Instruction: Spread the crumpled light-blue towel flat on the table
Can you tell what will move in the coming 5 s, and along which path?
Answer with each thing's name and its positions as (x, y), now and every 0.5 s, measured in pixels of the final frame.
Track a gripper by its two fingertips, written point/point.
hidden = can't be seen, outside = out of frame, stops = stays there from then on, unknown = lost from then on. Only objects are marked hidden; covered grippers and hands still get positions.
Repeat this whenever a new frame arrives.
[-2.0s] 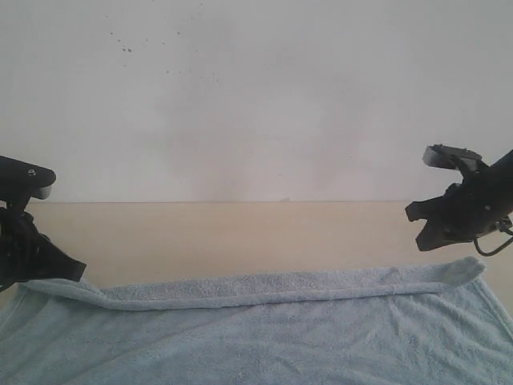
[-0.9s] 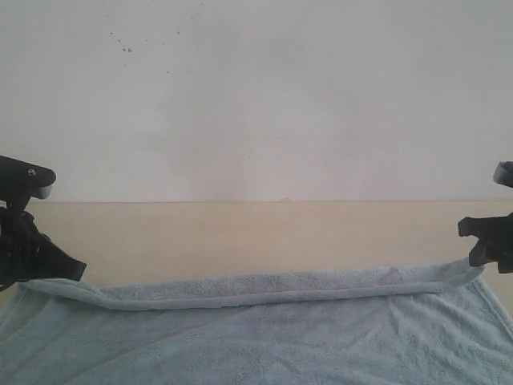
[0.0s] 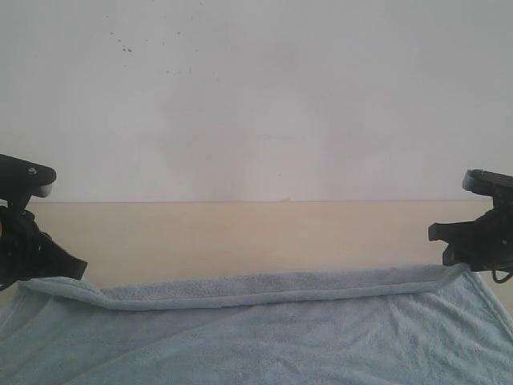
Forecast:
robot's left gripper: (52, 263)/(55, 264) (52, 263)/(55, 264) (52, 262)/(55, 263) (50, 265)/(53, 266) (39, 284)/(42, 285) (60, 320)/(63, 321) (83, 306)/(86, 307) (88, 299)/(91, 300) (86, 322)/(88, 323) (96, 301)/(98, 302) (111, 244)/(113, 245)
robot's right gripper: (444, 262)/(472, 269) (457, 258)/(459, 258) (427, 229)/(443, 236) (425, 193)/(449, 202) (438, 210)/(443, 211) (368, 242)/(368, 242) (367, 251)/(367, 251) (367, 252)/(367, 252) (366, 252)/(366, 252) (365, 253)/(365, 253) (360, 253)/(360, 253)

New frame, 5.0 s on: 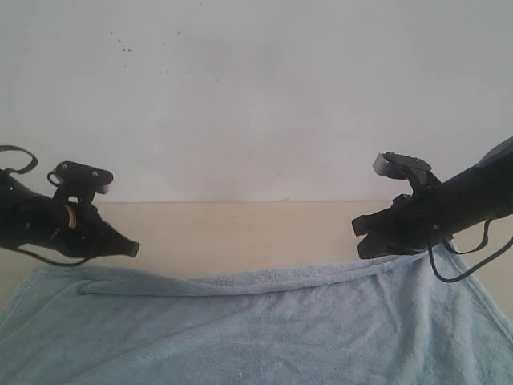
robot's left gripper: (111, 244)/(113, 245) (77, 206)/(80, 206) (62, 258)/(65, 259) (65, 255)/(68, 256) (65, 255)/(68, 255) (66, 253)/(69, 253) (66, 253)/(69, 253) (66, 252)/(69, 253) (66, 252)/(69, 253) (109, 278)/(112, 279) (159, 301)/(177, 305)
robot's right gripper: (360, 253)/(360, 253) (353, 243)/(353, 243) (297, 277)/(297, 277) (298, 297)/(298, 297) (306, 285)/(306, 285) (309, 290)/(309, 290) (311, 294)/(311, 294) (302, 275)/(302, 275) (300, 217)/(300, 217) (305, 242)/(305, 242) (301, 177)/(301, 177)

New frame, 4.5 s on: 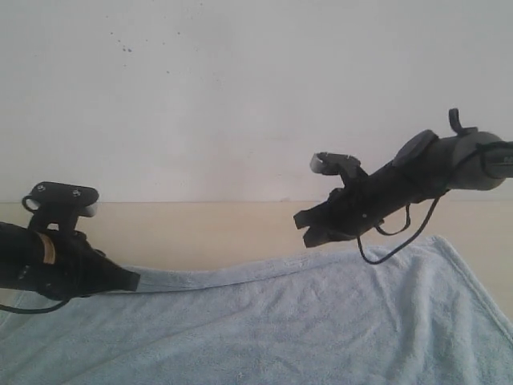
robot's left gripper: (109, 278)/(112, 279) (159, 301)/(177, 305) (187, 296)/(190, 296) (199, 284)/(201, 284) (184, 233)/(187, 233) (124, 226)/(126, 227) (52, 278)/(55, 278) (31, 343)/(34, 343) (32, 341)/(36, 341) (33, 339)/(37, 340) (28, 344)/(32, 344)
robot's right gripper: (305, 242)/(305, 242) (301, 177)/(301, 177) (299, 173)/(299, 173) (294, 171)/(294, 171) (289, 167)/(289, 167) (327, 202)/(327, 202) (438, 310)/(438, 310) outside outside outside outside

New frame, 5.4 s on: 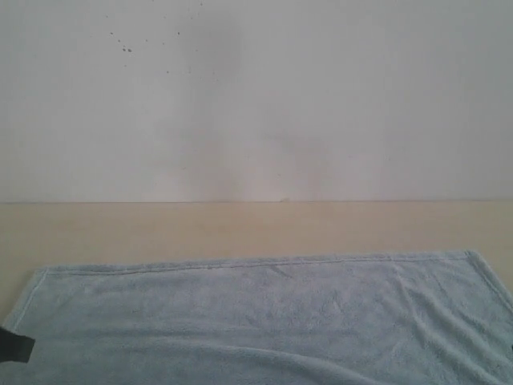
robot's left gripper: outside outside outside outside outside outside (18, 299)/(21, 299) (22, 288)/(25, 289) (35, 294)/(38, 295) (23, 282)/(26, 283) (26, 256)/(29, 257)

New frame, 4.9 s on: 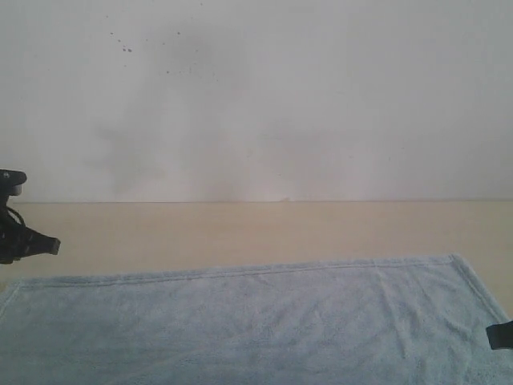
robot's left gripper: (23, 257)/(26, 258) (33, 277)/(36, 277) (38, 297)/(41, 297) (31, 282)/(34, 282) (0, 241)/(4, 241) outside outside outside outside outside outside

